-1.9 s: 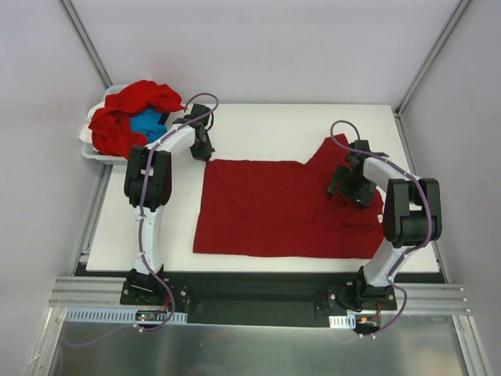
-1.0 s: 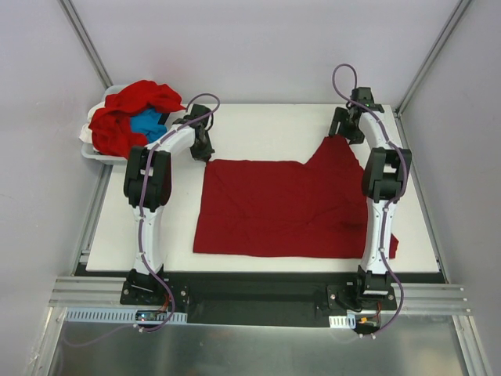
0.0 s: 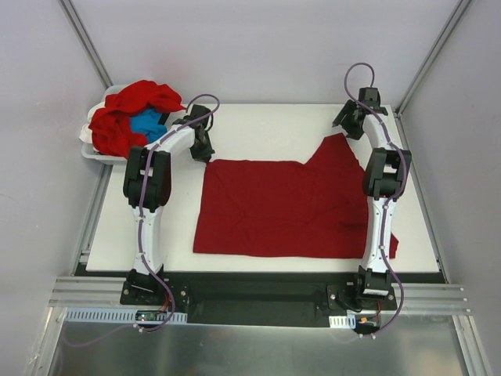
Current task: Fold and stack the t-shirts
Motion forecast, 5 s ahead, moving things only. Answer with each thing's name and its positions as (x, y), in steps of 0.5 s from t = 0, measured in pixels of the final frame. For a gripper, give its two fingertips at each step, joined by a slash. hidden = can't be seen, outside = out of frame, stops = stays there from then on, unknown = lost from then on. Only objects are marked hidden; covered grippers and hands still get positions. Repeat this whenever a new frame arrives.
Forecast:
robot's left gripper: (208, 161)/(208, 161) (208, 161)/(208, 161) (209, 161)/(209, 161) (208, 154)/(208, 154) (205, 151)/(205, 151) (203, 151)/(203, 150) (201, 155)/(201, 155) (199, 159)/(199, 159) (199, 161)/(199, 161) (197, 170)/(197, 170) (197, 181)/(197, 181)
robot's right gripper: (334, 127)/(346, 136) (336, 133)/(339, 135) (336, 136)/(336, 136) (346, 122)/(346, 122) (350, 118)/(350, 118) (354, 115)/(354, 115) (363, 118)/(363, 118) (366, 125)/(366, 125) (368, 130)/(368, 130) (375, 144)/(375, 144) (382, 163)/(382, 163)

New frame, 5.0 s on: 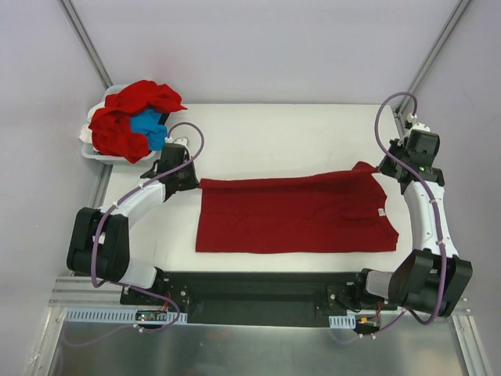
robot's left gripper: (197, 182)/(198, 182) (200, 190)/(201, 190) (201, 197)/(201, 197) (199, 199)/(200, 199) (200, 202)/(200, 202) (201, 204)/(201, 204) (191, 211)/(202, 208) (189, 190)/(214, 182) (217, 196)/(239, 188) (221, 202)/(242, 192) (222, 202)/(243, 192)
robot's right gripper: (383, 165)/(383, 165) (388, 184)/(388, 184) (384, 199)/(384, 199) (385, 204)/(385, 204) (386, 206)/(386, 206) (387, 207)/(387, 207) (377, 210)/(395, 220) (364, 185)/(390, 198) (335, 183)/(359, 194) (329, 185)/(351, 194) (325, 201)/(345, 208)

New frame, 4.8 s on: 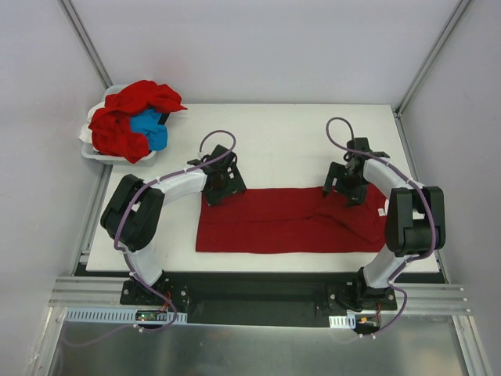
dark red t-shirt: (297, 219) (297, 219) (297, 219) (297, 219) (297, 219) (297, 219) (296, 218) (283, 207) (273, 199) stops
robot's left gripper: (222, 202)/(243, 192) (222, 202)/(243, 193) (221, 203)/(243, 193) (220, 202)/(242, 193) (220, 202)/(242, 193) (228, 183)/(251, 189) (238, 207)/(257, 220) (240, 213)/(264, 216) (253, 235)/(278, 238) (264, 237)/(289, 240) (260, 230)/(286, 232)
robot's right gripper: (324, 196)/(346, 204) (329, 203)/(338, 206) (325, 226)/(332, 228) (321, 222)/(348, 228) (324, 222)/(350, 229) (333, 192)/(357, 209) (334, 205)/(352, 224) (318, 176)/(337, 190) (276, 143)/(296, 151) (256, 138)/(276, 143) (266, 124)/(286, 129)

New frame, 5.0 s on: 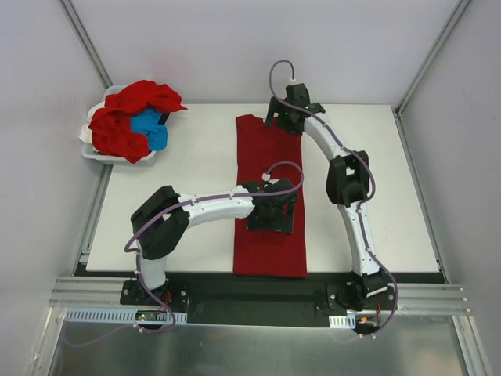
robot's left gripper: (261, 231)/(287, 234) (253, 235)/(280, 235) (260, 243)/(286, 247) (260, 239)/(285, 240) (254, 214)/(281, 215) (216, 244)/(235, 235) (224, 264)/(237, 257) (229, 264)/(238, 260) (230, 266)/(237, 263) (230, 262)/(238, 258) (231, 258)/(239, 255)
robot's right gripper: (265, 126)/(285, 131) (262, 114)/(285, 118) (263, 152)/(284, 155) (267, 142)/(288, 147) (275, 113)/(298, 119) (307, 228)/(331, 237) (306, 259)/(324, 267) (300, 263)/(313, 268) (301, 272)/(312, 275) (297, 261)/(309, 265) (299, 254)/(311, 258)

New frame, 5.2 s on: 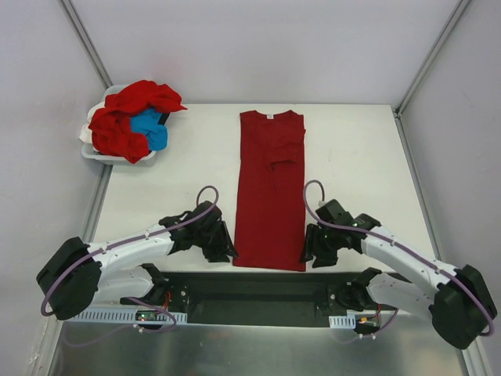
dark red t-shirt: (271, 192) (271, 192) (271, 192) (271, 188) (272, 177) (272, 169) (272, 164) (272, 161) stops
robot's left gripper: (230, 259)/(238, 255) (230, 259)/(237, 256) (234, 260)/(235, 260) (237, 252)/(238, 252) (238, 216)/(239, 216) (239, 191)/(240, 191) (240, 175)/(241, 175) (241, 158)/(241, 158) (242, 160)/(242, 160) (225, 151)/(247, 141) (225, 188)/(244, 181)
robot's right gripper: (300, 262)/(312, 265) (300, 262)/(311, 265) (305, 267)/(306, 267) (300, 258)/(300, 258) (307, 226)/(307, 226) (309, 199)/(309, 199) (305, 175)/(305, 175) (307, 163)/(307, 163) (305, 158)/(305, 158) (298, 149)/(317, 157) (294, 193)/(316, 201)

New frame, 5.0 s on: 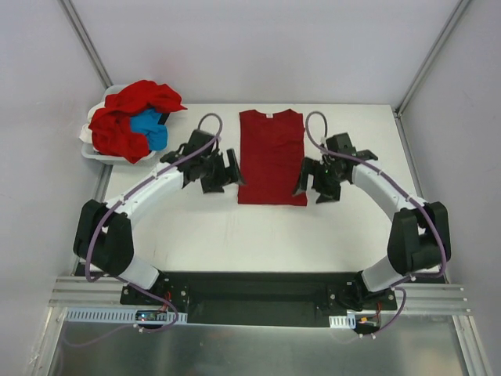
dark red t-shirt: (272, 158) (272, 158) (272, 158) (272, 158) (272, 158) (271, 160) (267, 173) (268, 200) (267, 184) (266, 175) (265, 173)
robot's left gripper: (225, 188)/(244, 181) (231, 202)/(247, 195) (231, 201)/(242, 195) (236, 200)/(241, 197) (238, 201)/(242, 199) (240, 200)/(240, 200) (236, 224)/(237, 224) (227, 244)/(227, 243) (227, 202)/(228, 201) (229, 158)/(230, 158) (233, 143)/(234, 143)
robot's right gripper: (294, 194)/(316, 201) (298, 202)/(316, 208) (301, 202)/(314, 207) (304, 203)/(313, 207) (301, 202)/(309, 205) (302, 203)/(302, 203) (303, 220)/(303, 220) (305, 250)/(305, 250) (303, 206)/(303, 206) (303, 168)/(303, 168) (302, 156)/(302, 156)

